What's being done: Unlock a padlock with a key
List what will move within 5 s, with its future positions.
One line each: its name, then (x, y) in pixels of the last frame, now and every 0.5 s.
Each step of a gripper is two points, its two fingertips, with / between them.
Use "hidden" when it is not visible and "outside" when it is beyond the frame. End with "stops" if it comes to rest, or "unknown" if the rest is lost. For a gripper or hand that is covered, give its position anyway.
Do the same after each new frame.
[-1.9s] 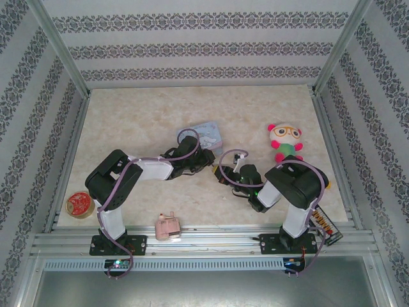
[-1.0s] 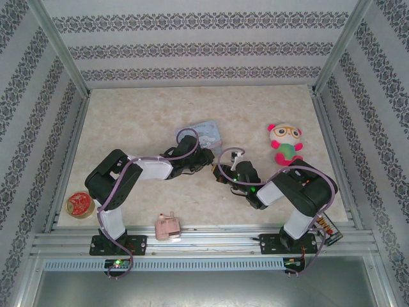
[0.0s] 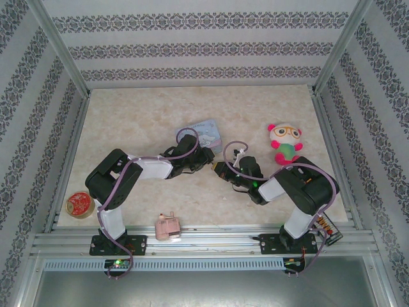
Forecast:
robot's right gripper: (214, 166)/(215, 166) (213, 165)/(213, 165) (213, 164)/(213, 164) (214, 164)/(214, 164) (213, 161)/(215, 161) (212, 160)/(214, 160) (218, 154)/(221, 155) (216, 161)/(220, 163) (214, 161)/(217, 162) (213, 162)/(215, 163) (213, 163)/(213, 163)

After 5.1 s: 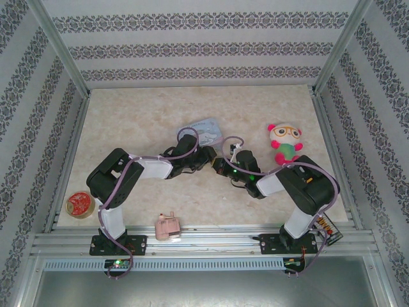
light blue tin box: (200, 137) (200, 136) (199, 135) (199, 134) (199, 134) (199, 135) (200, 137) (203, 142) stops
small brass padlock: (210, 157) (209, 156) (206, 154) (206, 153) (205, 153) (205, 153) (205, 155) (208, 161) (209, 166) (206, 167) hidden
small silver key: (213, 162) (212, 162) (210, 161) (209, 160) (209, 160) (208, 160) (208, 162) (210, 169) (210, 175) hidden hidden
robot's left gripper: (211, 160)/(217, 154) (203, 165)/(213, 156) (203, 163)/(210, 157) (204, 157)/(210, 151) (207, 152)/(209, 149) (207, 151)/(208, 150) (206, 156)/(207, 156) (207, 165)/(208, 165) stops
robot's right gripper: (213, 162)/(213, 163) (211, 162)/(211, 162) (210, 161)/(211, 161) (210, 160)/(210, 160) (209, 158)/(209, 158) (210, 157)/(210, 157) (208, 161)/(210, 163) (216, 174)/(220, 176) (216, 173)/(222, 172) (209, 176)/(214, 174) (205, 174)/(210, 172)

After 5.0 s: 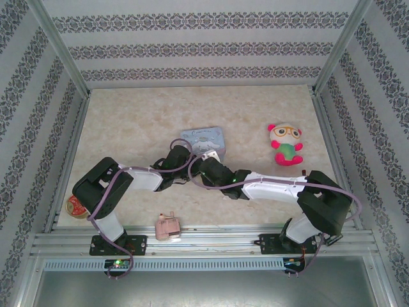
robot's left gripper: (207, 166)/(208, 165) (207, 166)/(208, 165) (207, 166)/(208, 165) (207, 166)/(207, 165) (205, 164)/(206, 164) (204, 164)/(204, 163) (203, 166)/(207, 162) (198, 167)/(208, 156) (188, 163)/(201, 152) (172, 163)/(186, 151) (155, 155)/(171, 143)
robot's right gripper: (205, 174)/(210, 172) (208, 181)/(213, 178) (205, 180)/(210, 176) (205, 174)/(209, 171) (204, 172)/(205, 171) (204, 170)/(204, 170) (207, 169)/(207, 169) (207, 169)/(208, 169) (207, 171)/(209, 171) (208, 168)/(212, 168) (200, 162)/(213, 164)

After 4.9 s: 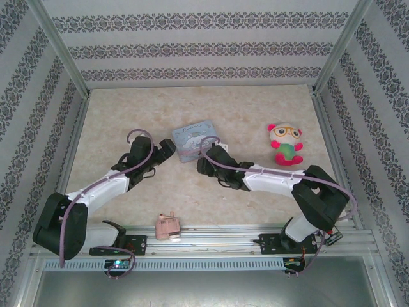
robot's left gripper: (158, 156)/(173, 144) (155, 147)/(172, 136) (161, 145)/(178, 136) (159, 147)/(177, 138) (159, 147)/(178, 139) (162, 147)/(182, 141) (168, 148)/(188, 145) stops

